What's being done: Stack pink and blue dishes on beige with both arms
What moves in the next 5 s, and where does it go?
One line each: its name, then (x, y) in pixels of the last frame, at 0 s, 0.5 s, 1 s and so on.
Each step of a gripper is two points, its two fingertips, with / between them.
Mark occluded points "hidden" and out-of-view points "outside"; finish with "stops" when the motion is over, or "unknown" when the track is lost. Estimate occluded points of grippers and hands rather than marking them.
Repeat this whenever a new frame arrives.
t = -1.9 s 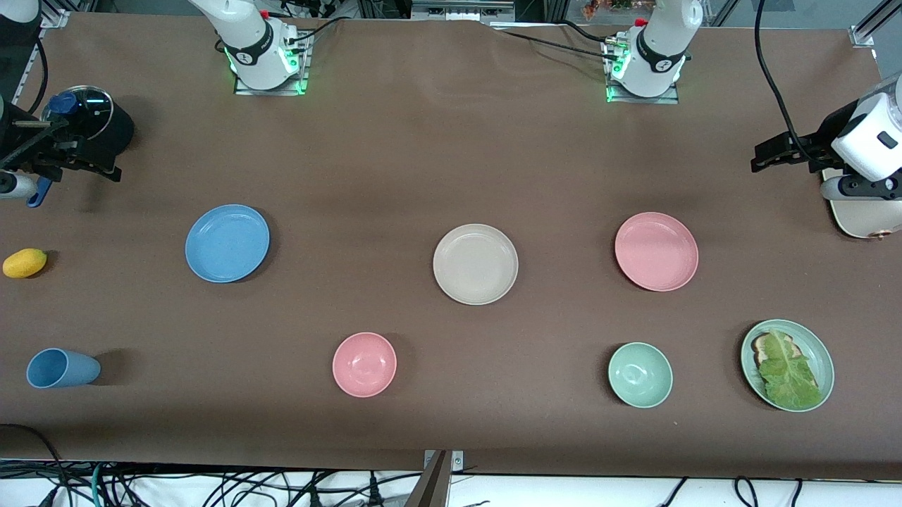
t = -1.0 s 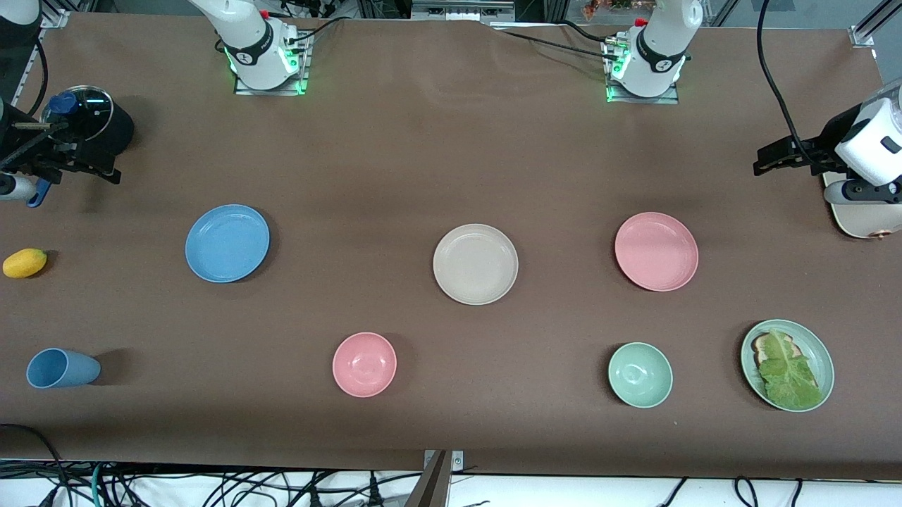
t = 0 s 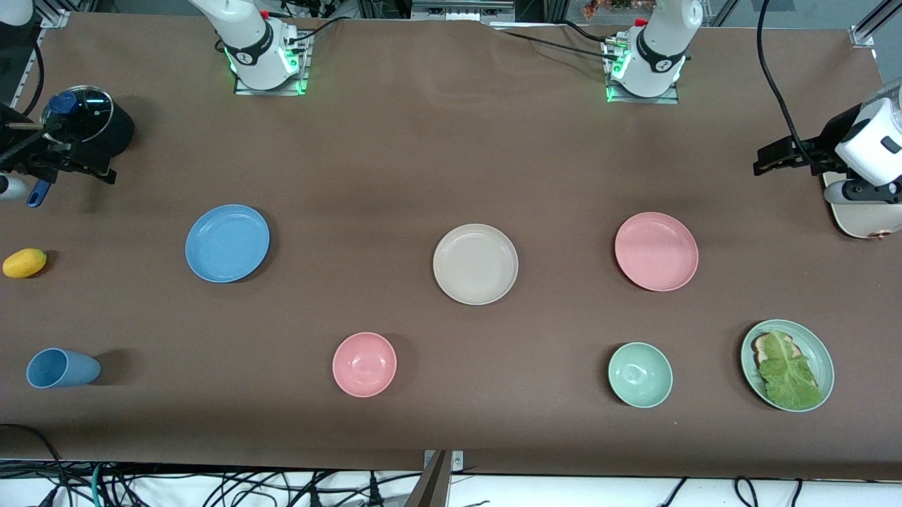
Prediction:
robot's left gripper: (757, 169)/(810, 169) (757, 169)/(810, 169) (756, 170)/(808, 170) (733, 212)/(780, 212) (695, 265)/(738, 266) (687, 286)/(726, 287) (695, 283)/(729, 290) (690, 270)/(721, 276) (682, 266)/(712, 272) (681, 266)/(708, 271) (688, 269)/(695, 270)

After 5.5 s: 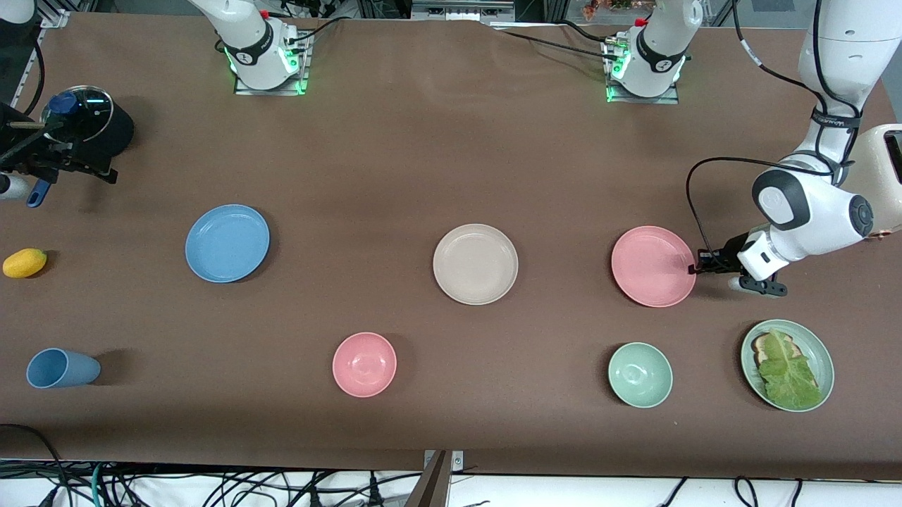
pink plate: (654, 266) (621, 263) (588, 260) (547, 260) (494, 262) (480, 264) stops
robot's left gripper: (691, 271)/(692, 271) (699, 268)/(700, 268) (671, 264)/(672, 265) (588, 260)/(590, 260) (529, 255)/(531, 255) (520, 257)/(522, 257) (518, 257)/(522, 257) (512, 258)/(529, 256) (521, 267)/(556, 264) (578, 275)/(616, 276) (644, 283)/(681, 289)
robot's right gripper: (58, 178)/(113, 179) (58, 178)/(113, 179) (58, 178)/(113, 179) (58, 178)/(113, 179) (58, 178)/(113, 179) (58, 178)/(113, 179) (58, 178)/(113, 179) (58, 178)/(113, 179) (65, 178)/(118, 179) (88, 205)/(135, 209) (120, 227)/(162, 231)

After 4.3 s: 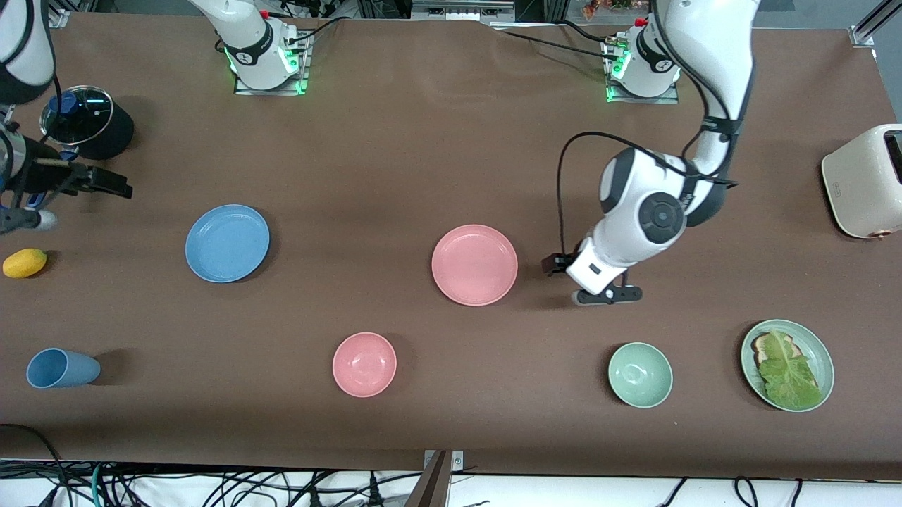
blue plate: (227, 244) (227, 244) (227, 244) (227, 244) (227, 244) (225, 250) (224, 257) (236, 259) (280, 255) (356, 250) (416, 258)
robot's left gripper: (549, 271)/(587, 269) (610, 279)/(648, 283) (668, 284)/(705, 292) (705, 268)/(746, 281) (731, 240)/(777, 245) (752, 215)/(802, 218) (768, 177)/(818, 181) (747, 168)/(798, 175) (745, 150)/(798, 158) (757, 147)/(813, 152) (761, 149)/(816, 152)
robot's right gripper: (78, 190)/(128, 193) (99, 215)/(144, 219) (138, 231)/(177, 235) (151, 235)/(185, 240) (165, 242)/(195, 249) (185, 247)/(200, 251) (188, 252)/(190, 252) (183, 251)/(185, 251) (233, 255)/(235, 255) (308, 246)/(310, 246) (374, 249)/(376, 249)

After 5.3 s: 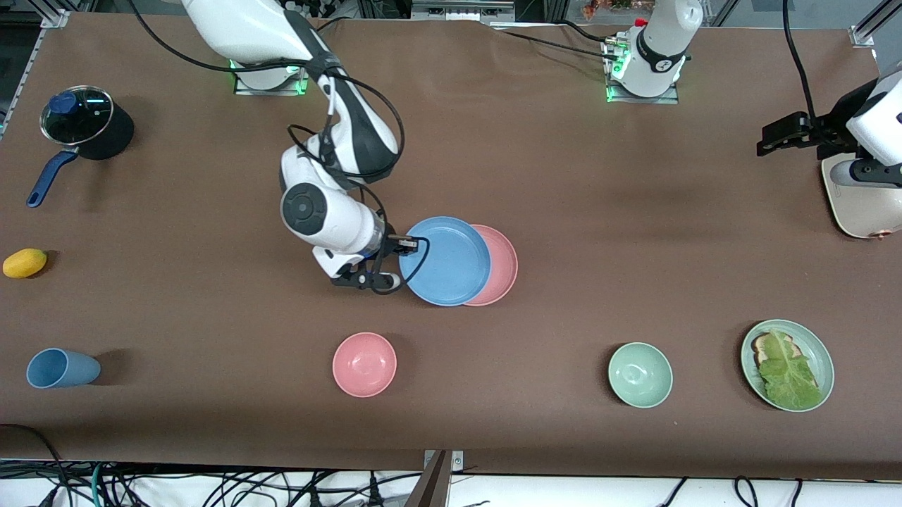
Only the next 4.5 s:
blue plate: (445, 261) (464, 266) (473, 262) stops
robot's right gripper: (402, 252)/(404, 252) (422, 256)/(424, 256) (428, 249)/(435, 250) (388, 256)/(422, 261) (253, 254)/(296, 267) (141, 195)/(192, 201) (110, 158)/(165, 160) (113, 149)/(168, 155) (35, 135)/(92, 138) (38, 137)/(96, 138)

